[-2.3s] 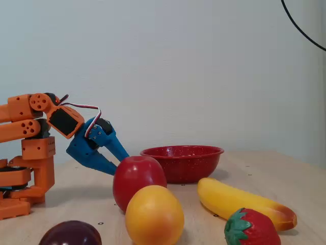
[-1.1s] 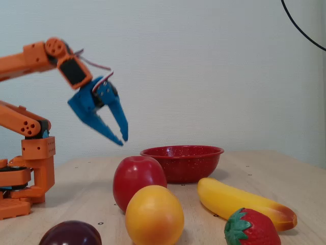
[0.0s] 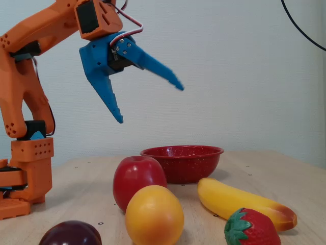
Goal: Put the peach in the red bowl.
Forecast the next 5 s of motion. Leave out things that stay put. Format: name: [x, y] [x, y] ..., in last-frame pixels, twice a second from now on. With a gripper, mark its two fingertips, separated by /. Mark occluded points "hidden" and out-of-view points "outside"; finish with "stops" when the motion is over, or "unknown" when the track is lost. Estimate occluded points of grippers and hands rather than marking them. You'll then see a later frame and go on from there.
blue two-finger gripper: [122, 122]/[183, 90] [106, 158]/[202, 107] [101, 193]/[206, 148] [111, 220]/[221, 179] [123, 235]/[232, 193] [125, 240]/[233, 198] [125, 243]/[231, 203] [125, 244]/[230, 206] [125, 244]/[223, 215] [125, 244]/[210, 227] [128, 241]/[202, 229]

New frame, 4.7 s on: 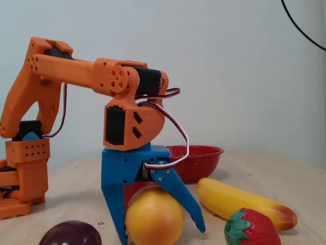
yellow-orange peach: [155, 216] [160, 216] [158, 216] [155, 172] [162, 84] [169, 62] [173, 68] [168, 113] [165, 152] [173, 161] [191, 160]
blue two-finger gripper: [125, 244]/[204, 232] [130, 239]/[201, 226] [127, 237]/[197, 227] [126, 194]/[195, 181] [142, 110]/[200, 84] [158, 86]/[197, 54] [166, 88]/[196, 58] [158, 130]/[190, 112] [151, 164]/[185, 153] [154, 155]/[187, 140] [170, 111]/[174, 107]

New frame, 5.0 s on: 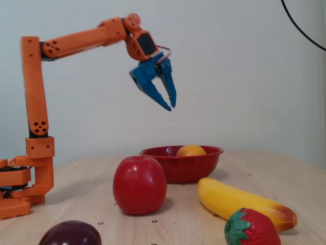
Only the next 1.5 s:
yellow-orange peach: [191, 160] [180, 159] stops
blue two-finger gripper: [170, 111]/[174, 107] [148, 110]/[151, 105] [130, 158]/[134, 154] [132, 165]/[137, 158]

